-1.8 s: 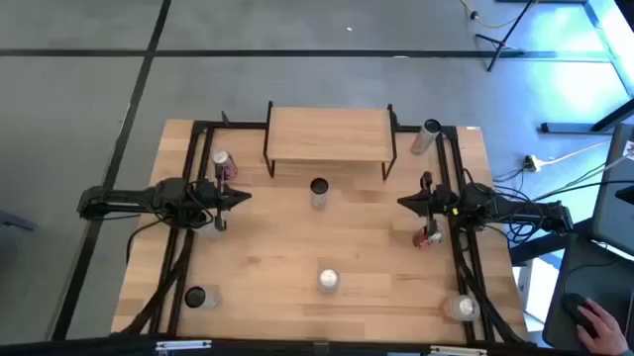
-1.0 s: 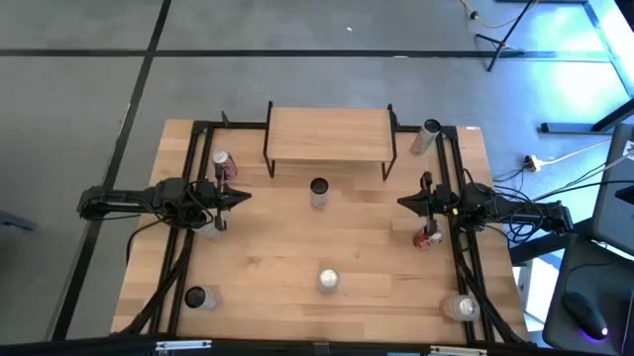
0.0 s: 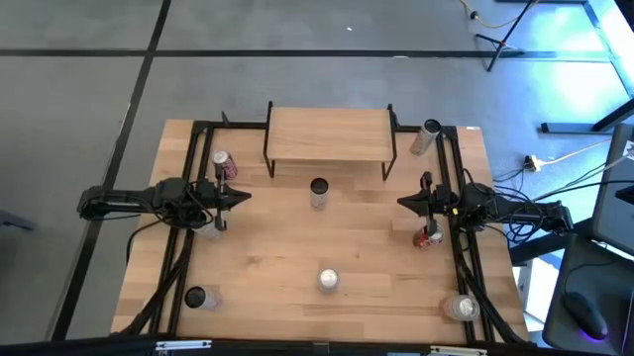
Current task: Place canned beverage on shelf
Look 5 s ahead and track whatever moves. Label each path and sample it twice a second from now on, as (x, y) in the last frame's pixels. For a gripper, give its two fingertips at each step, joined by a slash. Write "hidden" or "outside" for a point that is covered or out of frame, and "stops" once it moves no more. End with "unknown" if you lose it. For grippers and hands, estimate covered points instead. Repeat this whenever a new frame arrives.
robot's left gripper: (252, 196)/(252, 196) (249, 189)/(249, 189) (229, 157)/(229, 157) (242, 146)/(242, 146) (258, 134)/(259, 136) (285, 124)/(296, 137) (320, 153)/(329, 170) (326, 167)/(337, 183) (318, 175)/(332, 188) (314, 177)/(327, 191) (312, 185)/(323, 199)
robot's right gripper: (398, 201)/(398, 201) (399, 194)/(399, 194) (404, 179)/(404, 179) (417, 164)/(417, 164) (421, 160)/(421, 160) (419, 168)/(419, 168) (414, 171)/(414, 171) stops

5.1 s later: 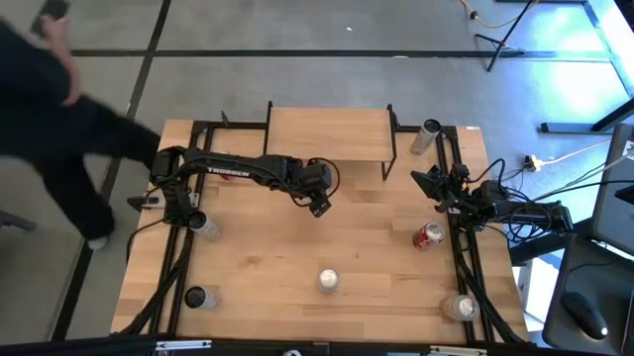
tall white can with black top: hidden hidden (321, 161) (298, 130) (287, 116) (286, 118) (285, 119) (282, 118) stops
robot's left gripper: (311, 185)/(322, 199) (320, 184)/(325, 195) (315, 153)/(320, 166) (289, 116)/(294, 128) (278, 105)/(282, 116) (281, 112)/(284, 122) (279, 103)/(285, 117) (280, 101)/(286, 116) (277, 100)/(283, 114) (272, 99)/(279, 114) (259, 116)/(267, 130)

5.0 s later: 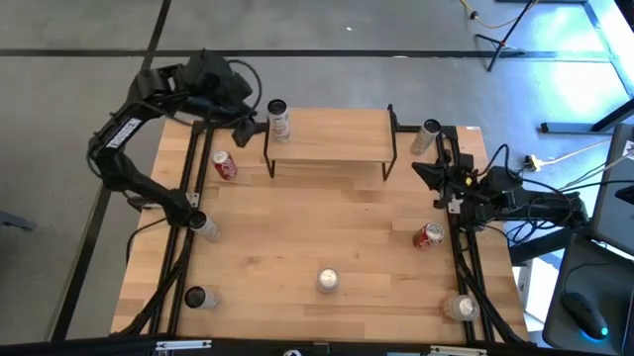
tall white can with black top: (202, 298) (202, 298) (202, 298) (202, 298) (202, 298) hidden hidden hidden hidden (204, 294) (218, 284)
robot's left gripper: (259, 116)/(267, 130) (265, 154)/(273, 171) (255, 220)/(261, 239) (231, 271)/(238, 291) (229, 283)/(246, 296) (188, 307)/(208, 314) (181, 292)/(201, 300) (185, 293)/(204, 301) (190, 292)/(209, 301) (195, 291)/(209, 300) (202, 286)/(212, 298)
robot's right gripper: (410, 165)/(410, 165) (391, 180)/(391, 180) (364, 198)/(364, 198) (342, 235)/(342, 235) (351, 239)/(351, 239) (352, 232)/(352, 232) stops

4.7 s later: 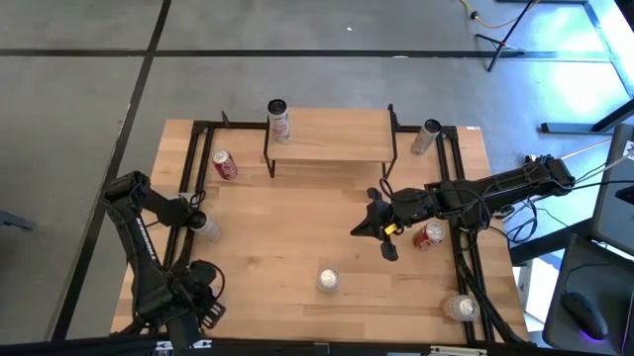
tall white can with black top: (204, 294) (228, 277) (251, 260) (271, 251) stops
robot's left gripper: (197, 290)/(209, 300) (212, 278)/(219, 292) (242, 245)/(242, 261) (267, 237)/(261, 252) (273, 237)/(265, 254) (276, 235)/(268, 257) (259, 236)/(260, 261) (238, 247)/(243, 270) (242, 258)/(245, 281) (242, 253)/(244, 275) (253, 247)/(254, 269)
robot's right gripper: (351, 234)/(351, 234) (352, 230)/(352, 230) (352, 231)/(352, 231) (353, 235)/(353, 235) (352, 233)/(352, 233) (352, 231)/(352, 231) (346, 224)/(346, 222) (324, 247)/(325, 228) (317, 232)/(320, 212) (296, 242)/(301, 222) (275, 256)/(277, 236)

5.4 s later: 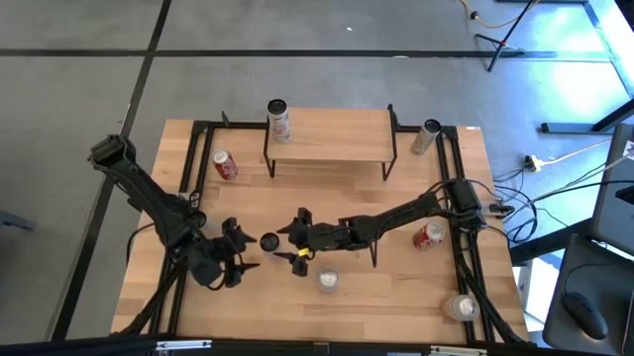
tall white can with black top: (272, 247) (273, 245) (274, 240) (272, 239) (272, 240) (277, 242) (279, 240) (281, 235) (277, 175) (281, 138) (276, 136)
robot's left gripper: (258, 242)/(260, 264) (260, 234)/(264, 254) (261, 227)/(266, 246) (260, 227)/(266, 246) (262, 236)/(266, 257) (268, 241)/(269, 262) (269, 243)/(270, 264) (263, 252)/(260, 273) (263, 246)/(260, 267) (264, 243)/(262, 263) (265, 243)/(263, 263)
robot's right gripper: (275, 253)/(278, 233) (276, 252)/(280, 232) (273, 252)/(277, 233) (269, 248)/(273, 229) (268, 245)/(272, 226) (267, 247)/(272, 227) (268, 243)/(271, 228) (270, 237)/(273, 221) (268, 174)/(272, 156) (267, 144)/(272, 129) (263, 135)/(268, 121)

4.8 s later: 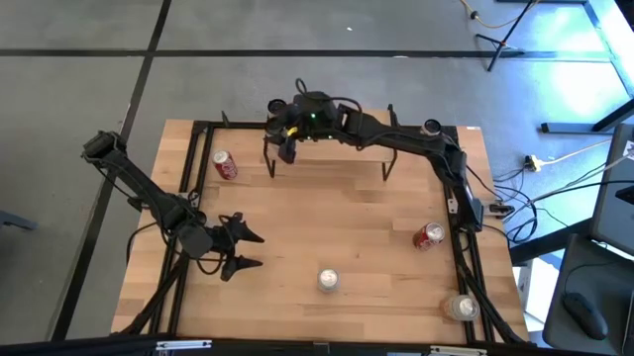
robot's left gripper: (264, 243)/(262, 263) (265, 243)/(263, 263) (265, 244)/(263, 264) (265, 244)/(263, 265) (266, 244)/(263, 264) (272, 241)/(269, 261) (296, 245)/(295, 268) (308, 270)/(310, 293) (308, 274)/(312, 296) (310, 269)/(315, 290) (312, 268)/(317, 288)
robot's right gripper: (264, 137)/(269, 122) (264, 134)/(269, 121) (263, 133)/(269, 119) (265, 131)/(273, 113) (268, 121)/(277, 102) (315, 162)/(319, 139) (360, 238)/(361, 211) (375, 285)/(371, 259) (357, 295)/(356, 273) (336, 292)/(335, 270) (324, 293)/(322, 272)

